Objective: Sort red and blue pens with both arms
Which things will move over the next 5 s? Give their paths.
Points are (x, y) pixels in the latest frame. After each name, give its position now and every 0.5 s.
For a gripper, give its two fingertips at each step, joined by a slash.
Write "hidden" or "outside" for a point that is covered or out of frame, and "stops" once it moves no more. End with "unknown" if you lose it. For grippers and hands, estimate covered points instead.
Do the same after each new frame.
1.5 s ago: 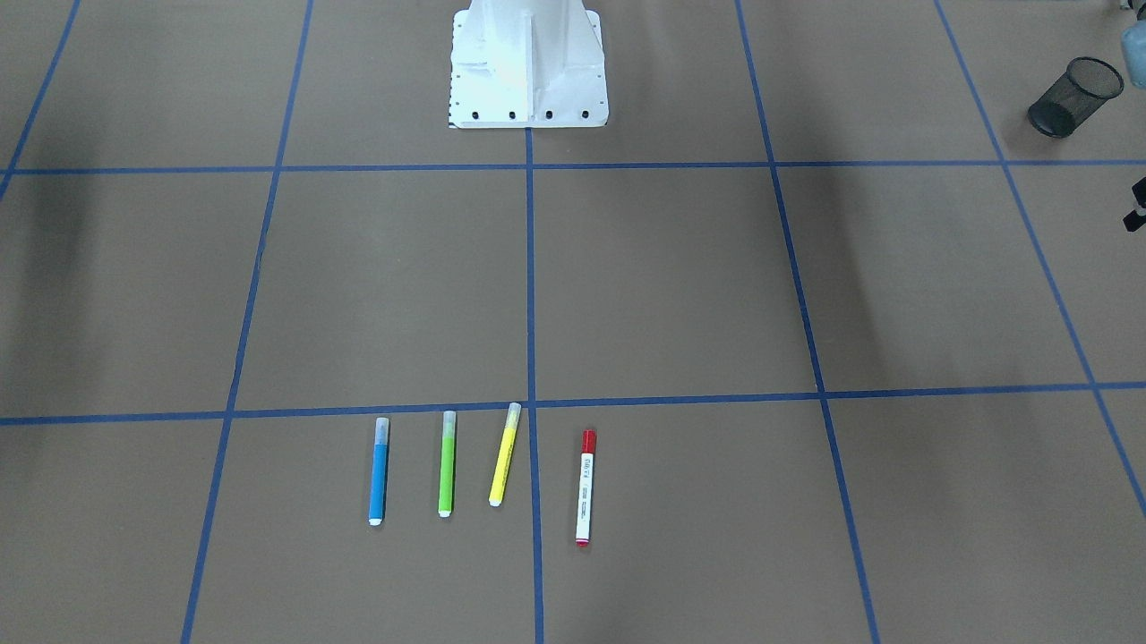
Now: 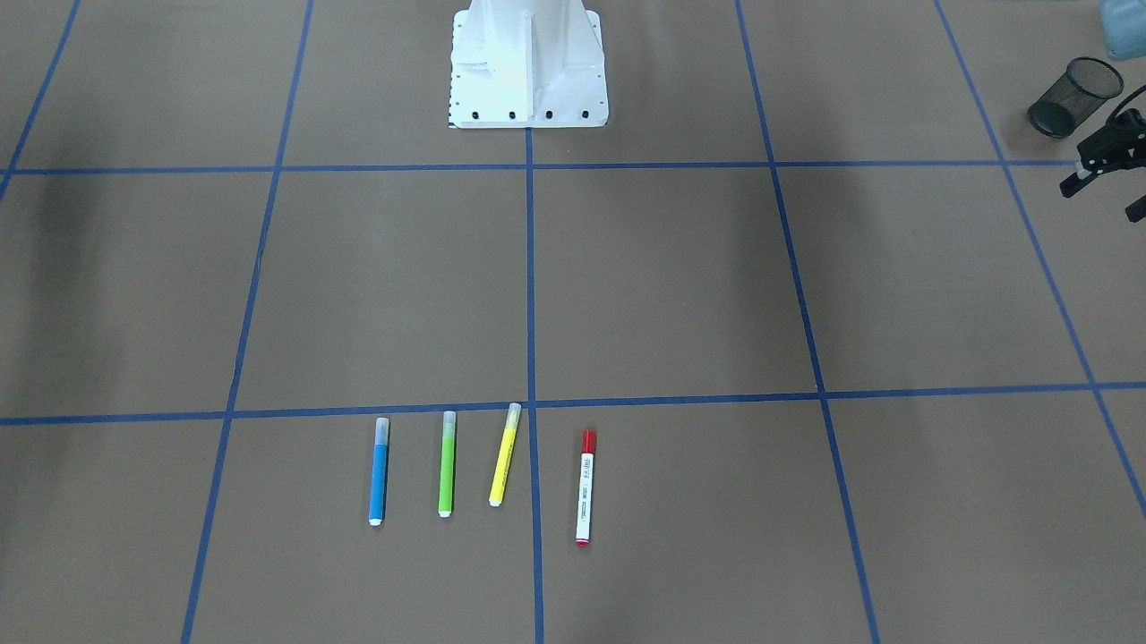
red and white marker: (585, 487) (585, 487) (585, 487) (585, 487) (585, 487) (585, 487) (585, 487) (613, 479) (650, 468) (794, 416) (957, 357)
robot's left gripper: (1120, 221)/(1060, 197) (984, 277)/(921, 251) (836, 327)/(773, 305) (703, 365)/(639, 348) (636, 421)/(573, 406) (617, 445)/(563, 431) (605, 449)/(567, 439) (592, 447)/(580, 445) (642, 428)/(630, 426) (812, 372)/(801, 371) (979, 313)/(969, 313)
robot's right gripper: outside outside outside (33, 265)/outside (54, 264)/outside (67, 265)/outside (69, 265)/outside stops

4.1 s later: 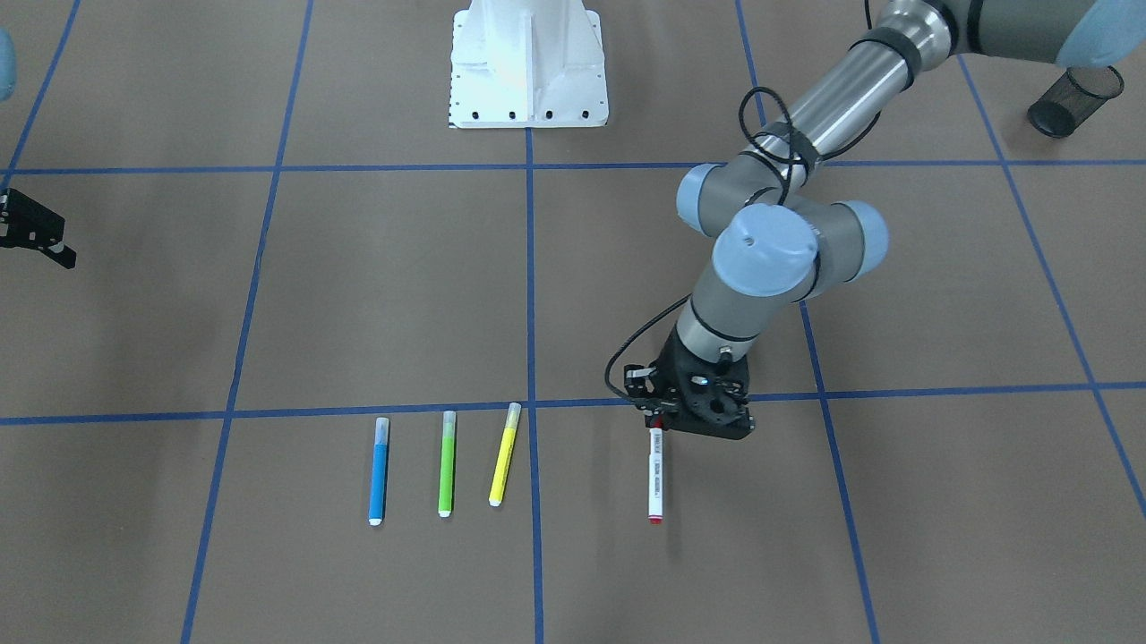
red and white marker: (655, 467) (818, 408) (981, 348) (1098, 263) (1141, 207) hidden hidden hidden (1142, 55) (1134, 51) (1120, 42)
robot's left gripper: (662, 422)/(650, 420) (841, 360)/(830, 359) (1001, 303)/(991, 304) (1125, 221)/(1116, 222) (1133, 156)/(1126, 157) outside outside outside outside (1135, 1)/(1130, 6) (1130, 6)/(1126, 12)
robot's right gripper: (73, 265)/outside (75, 265)/(1, 286) (79, 265)/(4, 286) (89, 264)/(16, 285) (96, 264)/(23, 286) (124, 270)/(52, 291) (134, 272)/(63, 292) (135, 272)/(63, 292) (138, 272)/(68, 289) (149, 272)/(79, 287) (149, 271)/(79, 287)

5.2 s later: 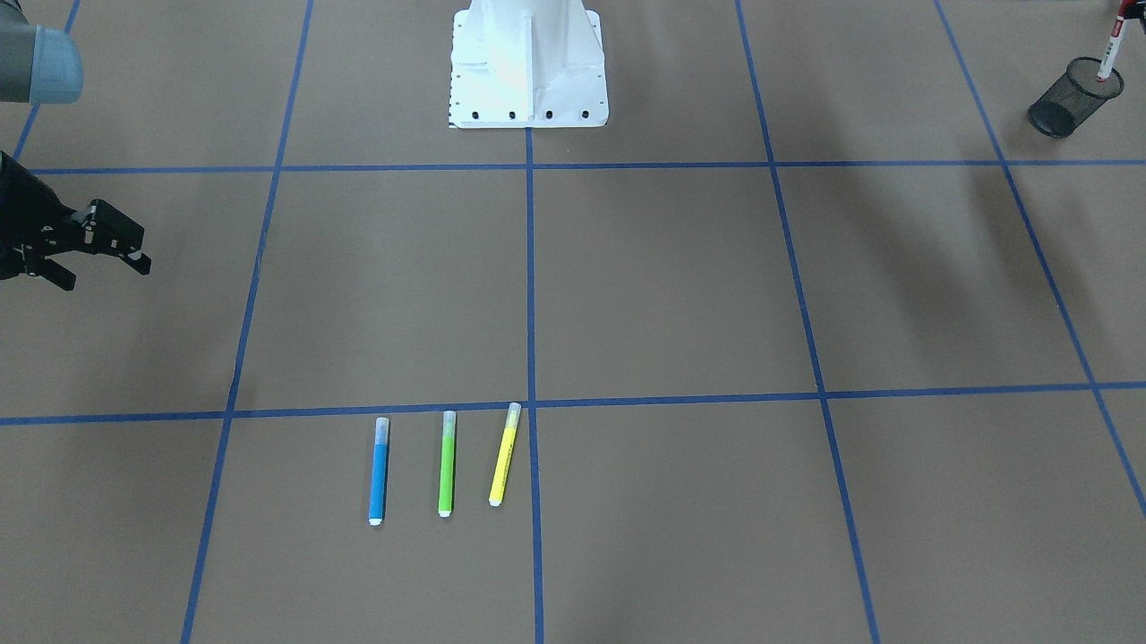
red and white marker: (1116, 39) (1107, 51) (1078, 70) (1077, 72) (1082, 70) stops
robot's left gripper: (1127, 8)/(1123, 13) (1120, 17)/(1117, 22) (1127, 24)/(1120, 35) outside outside outside outside outside outside stops
robot's right gripper: (148, 272)/(79, 288) (148, 273)/(78, 289) (148, 275)/(78, 290) (156, 283)/(88, 293) (164, 291)/(98, 294) (156, 302)/(90, 303) (173, 310)/(107, 310) (279, 331)/(213, 330) (349, 375)/(287, 375) (380, 418)/(323, 422) (395, 426)/(348, 430)

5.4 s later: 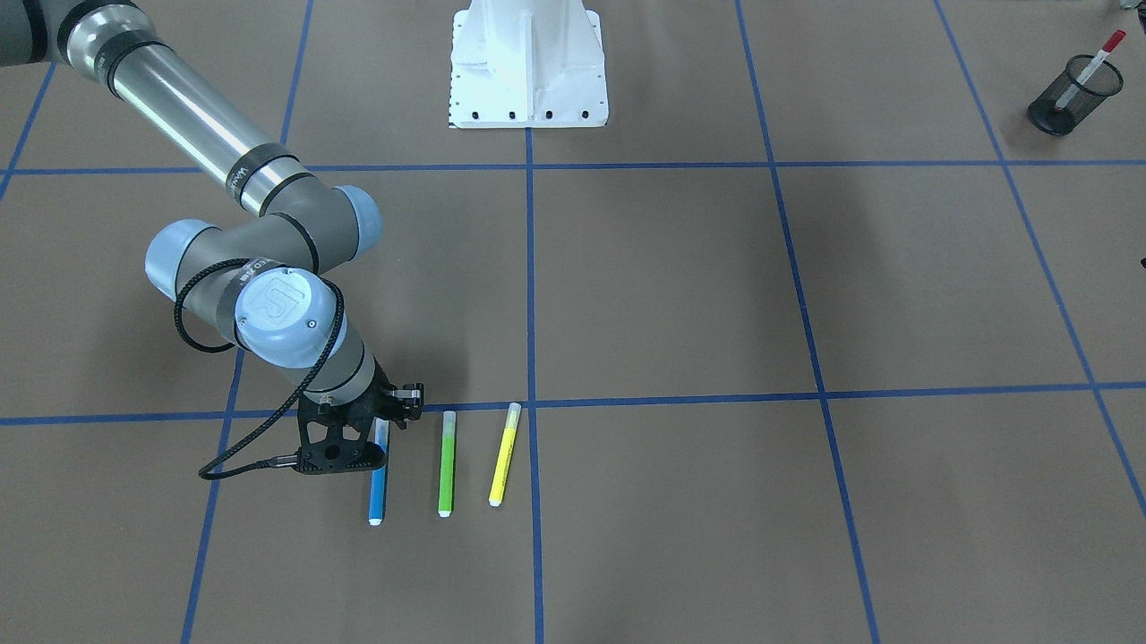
blue marker: (378, 471) (378, 471) (310, 481) (235, 492) (175, 501) hidden hidden hidden hidden hidden hidden
robot's left gripper: outside outside outside/(1144, 268) outside/(1143, 266) outside/(1136, 259) outside/(1132, 249) outside/(1128, 240) outside/(1123, 232) outside/(1114, 219) outside/(1111, 214) outside/(1109, 201)
robot's right gripper: (404, 425)/(365, 428) (403, 425)/(373, 428) (393, 427)/(376, 429) (350, 439)/(337, 439) (145, 452)/(130, 452) outside outside outside outside outside outside

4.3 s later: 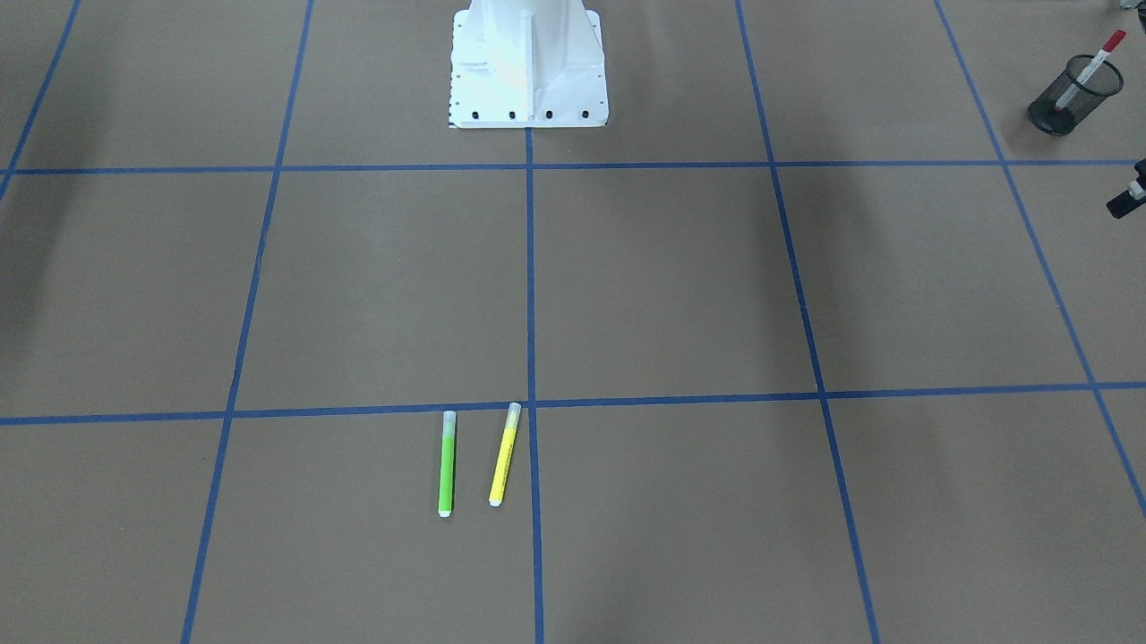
robot's left gripper: outside/(1111, 215) outside/(1109, 205) outside/(1107, 191) outside/(1101, 166) outside/(1100, 159) outside/(1101, 158) outside/(1105, 160) outside/(1112, 162) outside/(1125, 174) outside/(1127, 182) outside/(1134, 186)

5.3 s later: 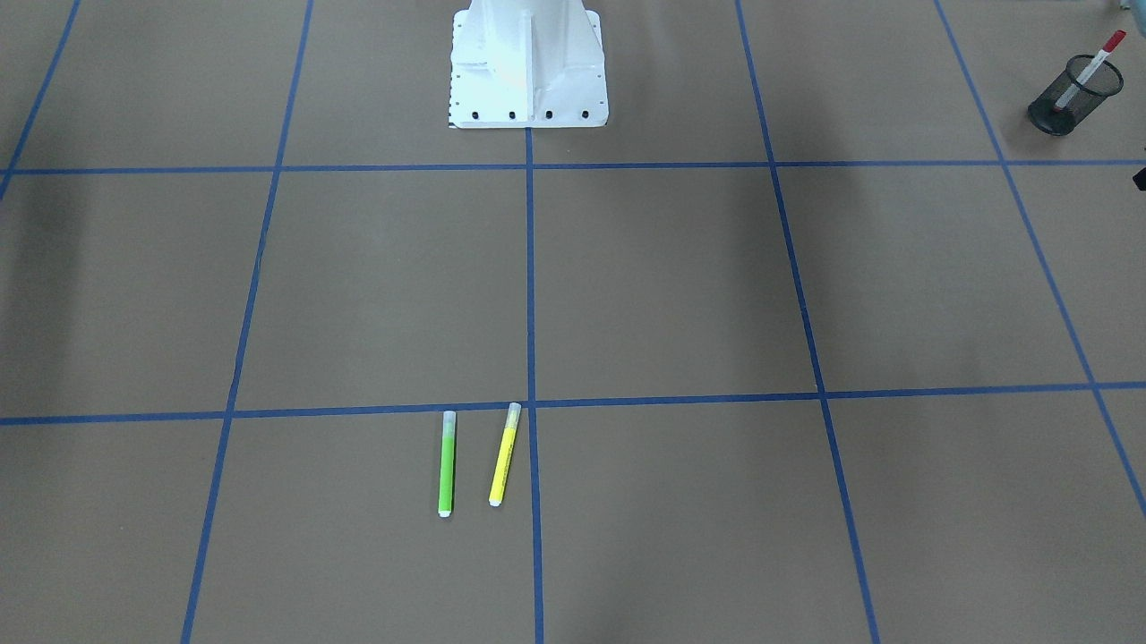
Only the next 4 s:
robot's left gripper: outside/(1139, 187) outside/(1128, 179) outside/(1127, 185) outside/(1127, 183) outside/(1125, 182) outside/(1125, 181) outside/(1122, 174) stops

